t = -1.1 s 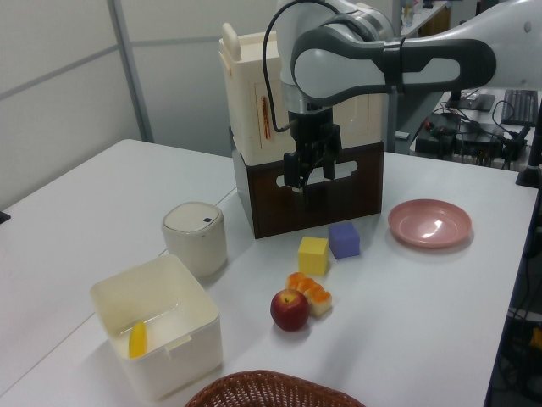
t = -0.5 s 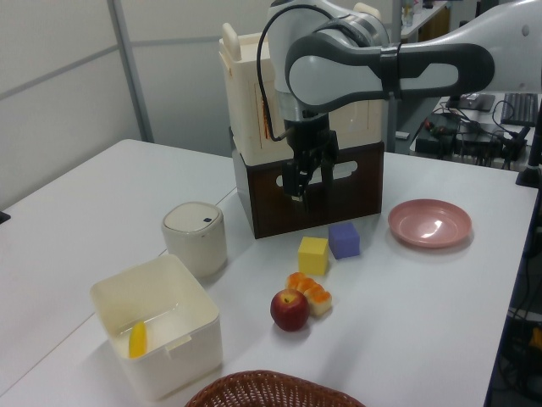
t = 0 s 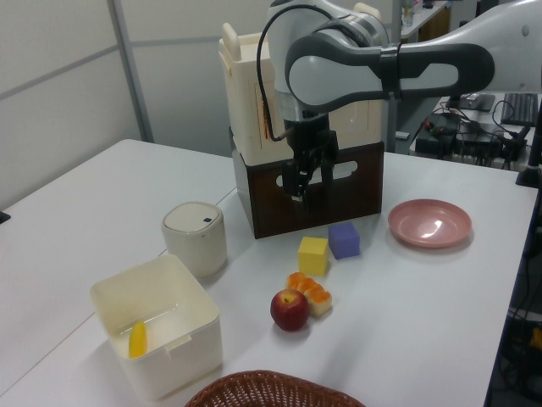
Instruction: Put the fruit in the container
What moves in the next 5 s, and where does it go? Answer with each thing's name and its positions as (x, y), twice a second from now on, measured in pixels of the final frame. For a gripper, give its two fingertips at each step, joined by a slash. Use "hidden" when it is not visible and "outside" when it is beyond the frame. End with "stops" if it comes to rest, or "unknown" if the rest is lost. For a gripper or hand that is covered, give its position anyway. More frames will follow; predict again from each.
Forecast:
red apple: (290, 309) (290, 309) (290, 309) (290, 309) (290, 309) (290, 310) (287, 310) (275, 290) (235, 257) (189, 272) (147, 317)
yellow banana: (137, 343) (137, 343) (137, 343) (137, 343) (137, 343) (137, 343) (137, 343) (137, 343) (137, 343) (134, 344) (126, 350)
gripper: (328, 185)/(304, 209) (330, 188)/(301, 210) (325, 204)/(296, 226) (318, 227)/(291, 249) (312, 257)/(287, 281) (303, 288)/(279, 314) (299, 299)/(277, 324) (287, 280)/(265, 302) (254, 235)/(230, 254) (203, 251)/(177, 271) (200, 258)/(170, 283)

